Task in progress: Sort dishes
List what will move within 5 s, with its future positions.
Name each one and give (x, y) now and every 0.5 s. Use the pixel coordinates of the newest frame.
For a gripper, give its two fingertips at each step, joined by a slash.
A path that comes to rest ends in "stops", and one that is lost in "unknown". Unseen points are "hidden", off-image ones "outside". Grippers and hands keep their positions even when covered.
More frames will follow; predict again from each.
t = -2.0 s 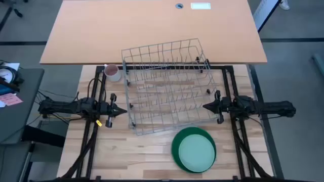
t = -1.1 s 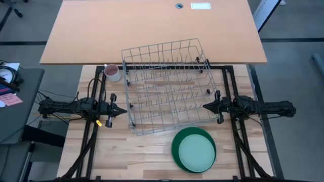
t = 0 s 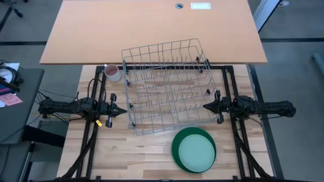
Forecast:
robot's left gripper: (127, 112)/(127, 112) (127, 112)/(127, 112) (127, 112)/(127, 112) (127, 112)/(127, 112) (127, 112)/(127, 112) (127, 112)/(127, 112) (128, 112)/(128, 112) (127, 108)/(127, 108) (124, 100)/(124, 100) (132, 107)/(132, 107) (146, 123)/(146, 123)
robot's right gripper: (202, 106)/(202, 106) (202, 106)/(202, 106) (203, 105)/(202, 105) (207, 98)/(207, 98) (227, 82)/(227, 82) (224, 108)/(224, 108) (219, 134)/(219, 134) (218, 152)/(217, 151) (211, 155)/(211, 154) (211, 154)/(211, 153) (211, 150)/(211, 150)

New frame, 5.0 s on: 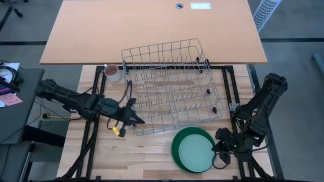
light green plate: (197, 153) (197, 153) (197, 153) (198, 153) (198, 153) (201, 158) (204, 155) (201, 157) (202, 156) (204, 157) (202, 147)
dark green plate: (194, 150) (194, 150) (194, 150) (194, 150) (194, 150) (197, 156) (200, 158) stops
robot's right gripper: (211, 150)/(211, 150) (209, 154)/(210, 152) (208, 150)/(210, 144) (211, 146)/(213, 140) (209, 144)/(211, 139) (210, 142)/(210, 142) (210, 137)/(210, 137) (205, 138)/(205, 138) (203, 136)/(203, 136) (201, 137)/(201, 137) (198, 137)/(198, 137)

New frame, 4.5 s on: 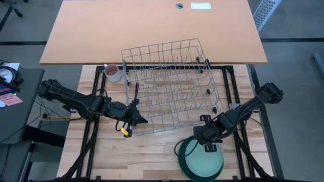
light green plate: (204, 157) (202, 147) (200, 138) (197, 128) (198, 99) (179, 95) (158, 95) (155, 88) (153, 87) (150, 87) (149, 90)
robot's left gripper: (148, 122)/(148, 122) (148, 121)/(148, 121) (149, 119)/(149, 119) (150, 115)/(150, 115) (154, 102)/(154, 102) (148, 98)/(149, 106) (138, 90)/(144, 101) (138, 94)/(143, 105) (138, 94)/(143, 106) (136, 90)/(139, 96) (135, 90)/(136, 91)
robot's right gripper: (201, 137)/(201, 137) (198, 137)/(198, 137) (195, 123)/(195, 123) (202, 100)/(202, 100) (212, 61)/(212, 61) (176, 77)/(176, 77) (172, 75)/(172, 75) (174, 70)/(174, 70) (171, 71)/(171, 71) (169, 75)/(169, 74) (168, 84)/(169, 82)

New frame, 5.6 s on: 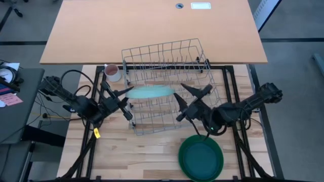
light green plate: (150, 92) (150, 92) (151, 93) (151, 93) (153, 90) (154, 91) (154, 94) (156, 95) (158, 96) (160, 97) (166, 93)
robot's left gripper: (134, 88)/(134, 88) (135, 89)/(135, 89) (135, 89)/(136, 90) (137, 89)/(137, 90) (138, 87)/(139, 88) (141, 88)/(141, 89) (141, 90)/(142, 91) (142, 90)/(142, 91) (144, 93)/(145, 94) (146, 94)/(147, 96) (144, 92)/(147, 100)
robot's right gripper: (175, 92)/(183, 83) (192, 106)/(199, 96) (208, 91)/(212, 82) (195, 110)/(195, 100) (188, 106)/(188, 97) (176, 106)/(178, 94) (172, 99)/(176, 89) (173, 97)/(175, 92) (173, 97)/(176, 90) (175, 91)/(176, 90) (181, 85)/(182, 85)

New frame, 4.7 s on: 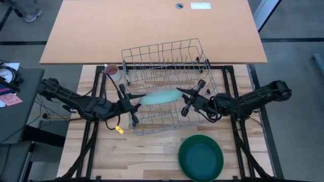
light green plate: (161, 97) (170, 89) (172, 97) (172, 94) (179, 89) (196, 100) (216, 118) (235, 137) (242, 113) (245, 78) (261, 43)
robot's left gripper: (146, 95)/(148, 99) (140, 90)/(143, 98) (129, 86)/(133, 92) (134, 88)/(137, 94) (135, 85)/(138, 92) (136, 85)/(139, 92) (136, 85)/(139, 92) (137, 83)/(140, 90) (138, 82)/(141, 89) (141, 82)/(144, 88) (142, 82)/(145, 89)
robot's right gripper: (176, 89)/(176, 88) (186, 84)/(187, 84) (187, 90)/(188, 90) (184, 94)/(184, 93) (193, 71)/(194, 70) (217, 100)/(217, 100) (235, 124)/(235, 124) (230, 125)/(230, 125) (228, 114)/(228, 113) (248, 64)/(249, 63) (267, 40)/(267, 40)

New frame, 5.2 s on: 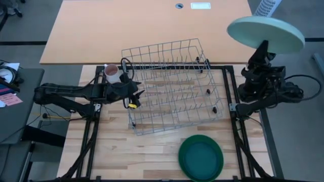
light green plate: (266, 35) (263, 36) (255, 38) (241, 43) (220, 64) (203, 104) (186, 117) (176, 109) (176, 104) (173, 101) (159, 98)
robot's left gripper: (142, 83)/(145, 90) (142, 84)/(145, 90) (142, 84)/(145, 90) (142, 84)/(145, 90) (142, 84)/(145, 90) (142, 84)/(145, 90) (142, 83)/(145, 90) (143, 83)/(146, 89) (137, 77)/(141, 84) (133, 77)/(137, 83) (133, 78)/(137, 84)
robot's right gripper: (267, 41)/(267, 40) (265, 41)/(265, 41) (259, 42)/(260, 42) (256, 43)/(257, 42) (227, 59)/(228, 58) (210, 89)/(210, 88) (191, 99)/(191, 98) (181, 93)/(181, 92) (185, 88)/(185, 88) (178, 82)/(178, 82) (155, 82)/(155, 82)

